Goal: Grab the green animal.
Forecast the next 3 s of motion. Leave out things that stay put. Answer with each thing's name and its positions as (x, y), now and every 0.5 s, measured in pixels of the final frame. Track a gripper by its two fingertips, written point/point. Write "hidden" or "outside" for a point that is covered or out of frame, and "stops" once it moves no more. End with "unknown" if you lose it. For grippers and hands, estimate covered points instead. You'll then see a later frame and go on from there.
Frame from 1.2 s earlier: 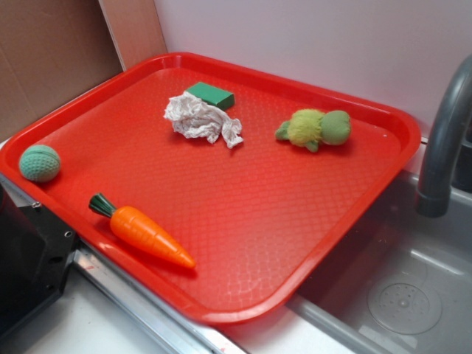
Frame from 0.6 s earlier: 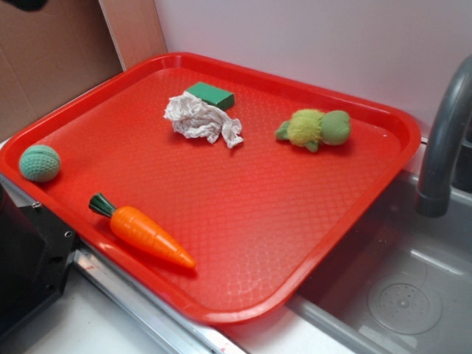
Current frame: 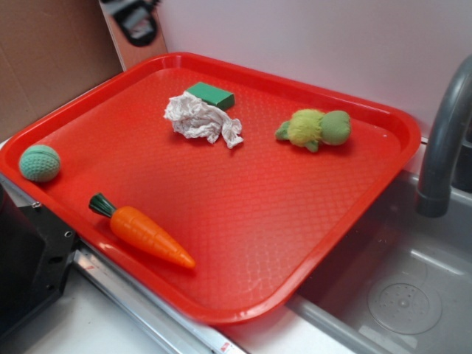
green plush turtle: (314, 129) (314, 129) (317, 129) (314, 127) (276, 101) (183, 45) (111, 30)
robot's right gripper: (124, 3)/(146, 35) (228, 45)/(246, 77) (303, 101)/(316, 137) (322, 120)/(329, 149) (292, 109)/(302, 132) (190, 51)/(212, 66) (99, 36)/(122, 51)

